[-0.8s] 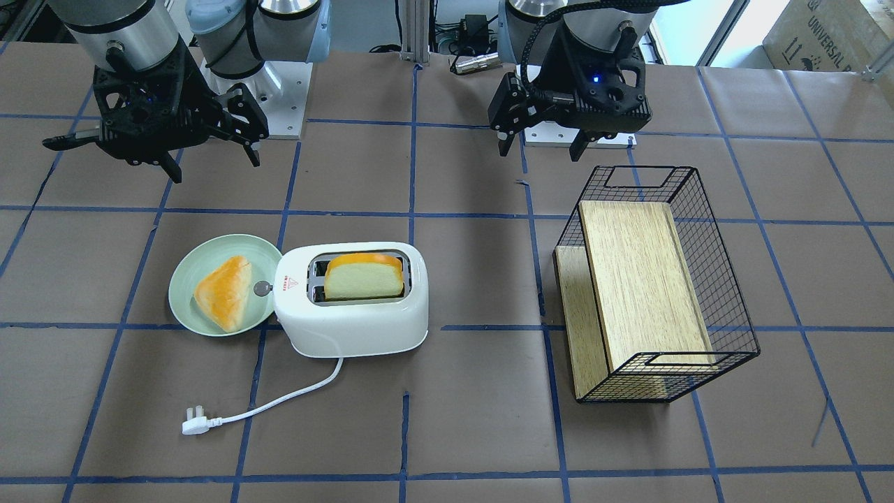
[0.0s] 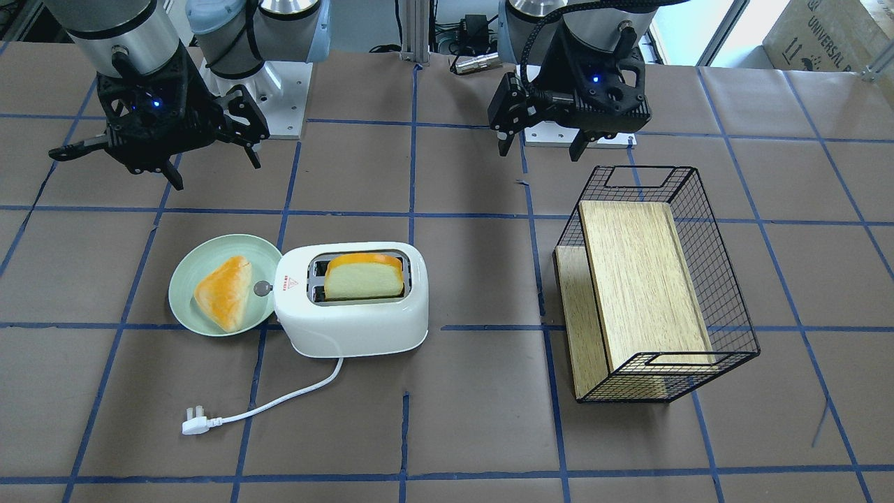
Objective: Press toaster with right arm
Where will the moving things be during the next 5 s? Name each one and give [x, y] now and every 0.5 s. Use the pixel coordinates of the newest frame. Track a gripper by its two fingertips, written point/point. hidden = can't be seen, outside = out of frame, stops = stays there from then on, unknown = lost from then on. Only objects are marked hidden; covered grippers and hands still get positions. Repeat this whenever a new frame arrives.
bread slice with orange crust: [363, 279] [363, 279] [363, 280] [363, 281] [363, 282] [364, 289] [365, 294] [365, 298] [365, 295] [365, 288] [365, 282]
grey toaster lever: [263, 289] [263, 289] [263, 290] [263, 290] [263, 291] [265, 297] [266, 303] [267, 307] [266, 304] [264, 298] [263, 292]
robot's right gripper: [244, 165]/[171, 187] [227, 197]/[175, 244] [217, 258]/[206, 276] [233, 274]/[230, 280] [244, 276]/[242, 282] [251, 284]/[249, 290] [253, 294]/[251, 299] [256, 300]/[254, 306] [259, 303]/[257, 309] [252, 297]/[249, 304] [243, 238]/[223, 260]

